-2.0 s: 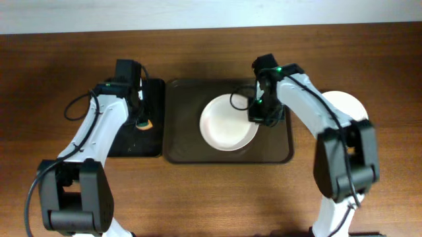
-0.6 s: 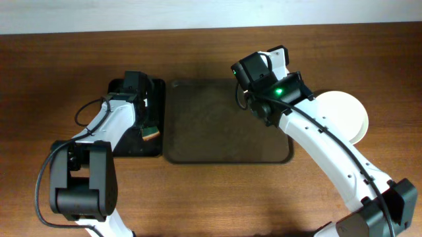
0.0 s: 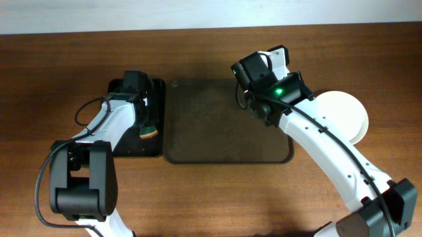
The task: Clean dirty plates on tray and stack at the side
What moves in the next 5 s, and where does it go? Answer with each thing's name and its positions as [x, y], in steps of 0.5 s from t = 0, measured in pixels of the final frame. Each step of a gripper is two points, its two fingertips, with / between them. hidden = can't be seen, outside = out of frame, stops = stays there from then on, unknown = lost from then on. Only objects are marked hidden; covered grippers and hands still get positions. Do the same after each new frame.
pale pink plate: hidden [272, 89] [275, 88] [290, 86] [344, 86] [345, 100] [340, 109] [338, 117] stops
robot's left gripper: [142, 118]/[145, 118] [136, 128]/[151, 125] [143, 130]/[151, 129] [141, 131]/[152, 129] [131, 114]/[157, 110] [146, 111]/[146, 111] [133, 107]/[155, 103] [106, 119]/[138, 110] [97, 144]/[130, 132] [99, 150]/[135, 140] [88, 157]/[127, 147]
robot's right gripper: [294, 83]/[294, 83] [302, 83]/[302, 83] [302, 83]/[302, 83] [314, 84]/[315, 84] [379, 106]/[379, 106] [369, 120]/[369, 120] [365, 118]/[372, 123] [319, 105]/[347, 119] [293, 108]/[326, 114] [305, 132]/[341, 136] [311, 135]/[349, 138]

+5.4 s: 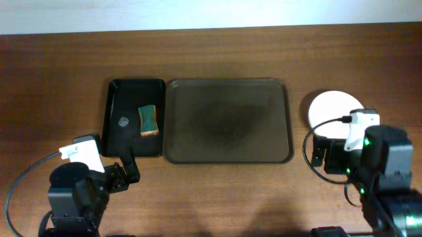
robot's left gripper: [88, 157]/[127, 147] [88, 157]/[127, 147] [88, 157]/[127, 147] [88, 157]/[127, 147] [88, 157]/[128, 147] [98, 165]/[133, 156] [98, 152]/[132, 146] [103, 153]/[137, 148] stops
robot's right gripper: [315, 138]/[356, 139] [318, 138]/[359, 137] [302, 138]/[338, 136] [296, 144]/[330, 142] stops

